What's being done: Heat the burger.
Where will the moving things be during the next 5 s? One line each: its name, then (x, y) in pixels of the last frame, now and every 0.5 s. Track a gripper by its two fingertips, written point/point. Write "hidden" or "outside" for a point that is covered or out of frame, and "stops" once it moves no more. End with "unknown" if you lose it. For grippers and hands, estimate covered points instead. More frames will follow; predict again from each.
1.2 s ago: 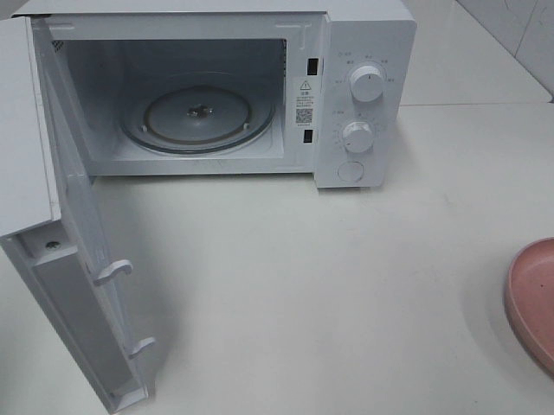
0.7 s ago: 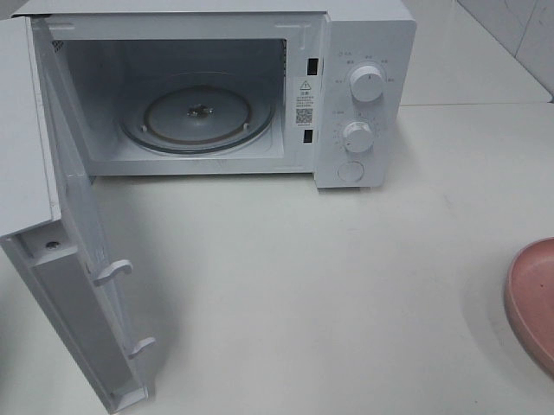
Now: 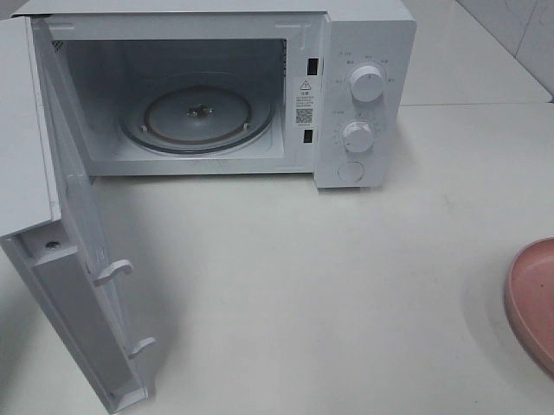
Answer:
white microwave door: (66, 212) (80, 204) (111, 187) (159, 156) (174, 129) (176, 113) (175, 109) stops
black robot gripper: outside outside (45, 128)/(42, 170) (105, 109)/(107, 150) (156, 94)/(175, 126) (203, 75)/(230, 102) (227, 62)/(258, 83) (262, 58)/(295, 84) (270, 69)/(307, 96) (268, 90)/(294, 118) (230, 192)/(264, 202)

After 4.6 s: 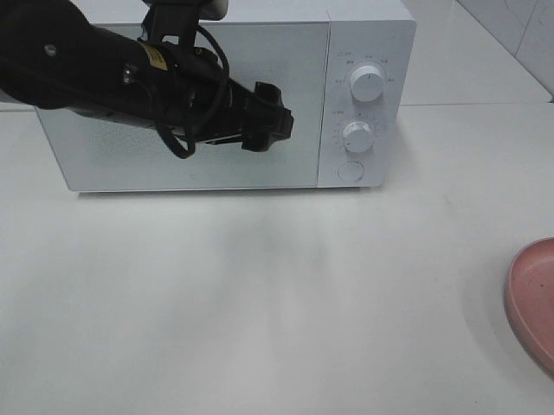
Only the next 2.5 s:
black robot gripper: (279, 95)/(291, 126) (218, 216)/(257, 220) (19, 214)/(115, 226) outside outside outside

